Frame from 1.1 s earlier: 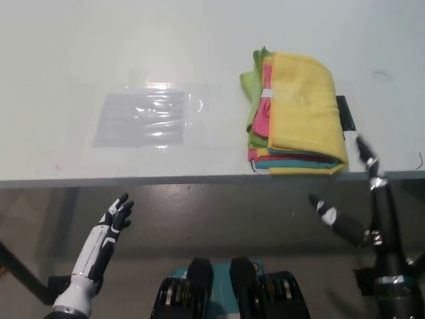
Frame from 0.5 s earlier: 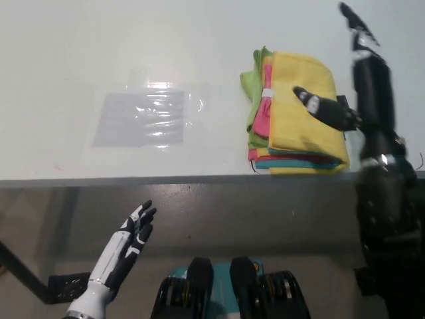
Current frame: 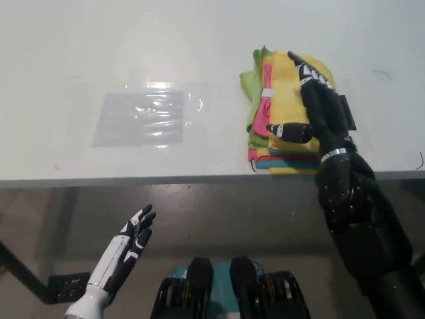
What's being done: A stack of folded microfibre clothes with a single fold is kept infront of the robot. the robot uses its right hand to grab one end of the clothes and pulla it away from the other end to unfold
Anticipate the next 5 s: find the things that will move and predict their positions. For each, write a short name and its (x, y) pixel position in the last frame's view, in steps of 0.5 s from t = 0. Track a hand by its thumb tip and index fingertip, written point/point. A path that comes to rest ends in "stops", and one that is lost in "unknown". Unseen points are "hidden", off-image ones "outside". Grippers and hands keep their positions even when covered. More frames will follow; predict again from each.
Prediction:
stack of multicoloured microfibre cloths: (296, 112) (296, 112) (296, 112) (300, 114) (318, 115) (330, 116) (333, 118) (340, 119) stops
left robot hand: (149, 230)/(150, 205) (149, 231)/(150, 206) (152, 231)/(150, 206) (152, 226)/(150, 202) (151, 224)/(151, 201) (152, 226)/(151, 203) (155, 228)/(151, 205) (159, 233)/(152, 208) (162, 237)/(153, 209) (160, 235)/(153, 210) (147, 229)/(149, 205)
right robot hand: (268, 127)/(289, 53) (265, 147)/(288, 88) (274, 126)/(287, 94) (297, 107)/(316, 83) (329, 102)/(357, 90) (365, 98)/(393, 98) (393, 93)/(413, 101) outside outside outside (294, 227)/(334, 158)

